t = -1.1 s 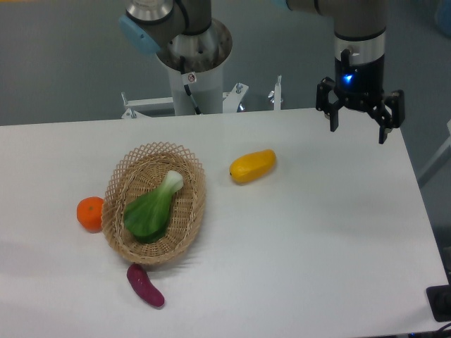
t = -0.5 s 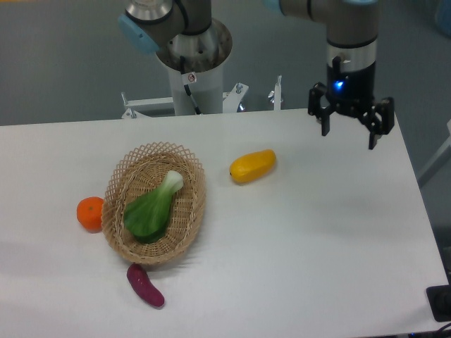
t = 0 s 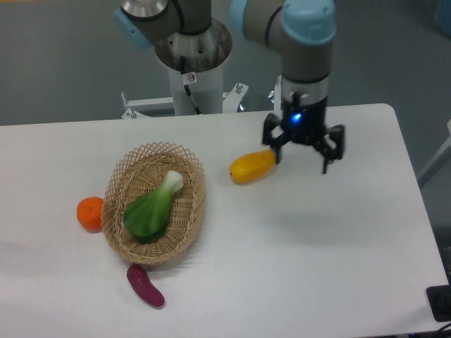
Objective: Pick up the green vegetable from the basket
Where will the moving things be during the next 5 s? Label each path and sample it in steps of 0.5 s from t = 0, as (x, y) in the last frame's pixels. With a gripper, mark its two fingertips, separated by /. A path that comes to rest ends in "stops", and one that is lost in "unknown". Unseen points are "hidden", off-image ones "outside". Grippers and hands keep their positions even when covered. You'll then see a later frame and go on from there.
green bok choy: (151, 209) (151, 209) (151, 209) (151, 209) (151, 209) (151, 209) (149, 210) (154, 212) (189, 214) (267, 209) (337, 198)
gripper: (323, 170)/(280, 162) (236, 192)/(197, 181) (181, 191)/(149, 173) (177, 196)/(150, 175) (177, 195)/(150, 175) (175, 197)/(154, 182) (169, 194)/(161, 189) (170, 196)/(162, 190) (204, 196)/(195, 192) (285, 187)/(274, 183) (360, 177)/(349, 173)

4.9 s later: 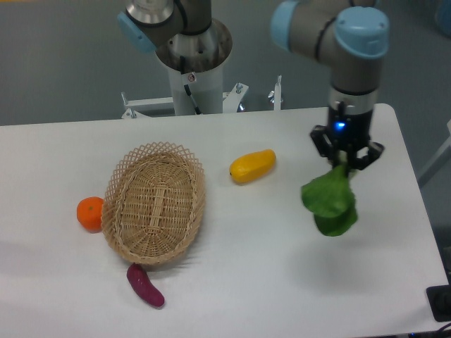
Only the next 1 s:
green bok choy: (332, 197) (355, 199) (353, 202)
gripper: (347, 175)/(336, 171) (372, 180)/(361, 176) (368, 183)/(357, 179)

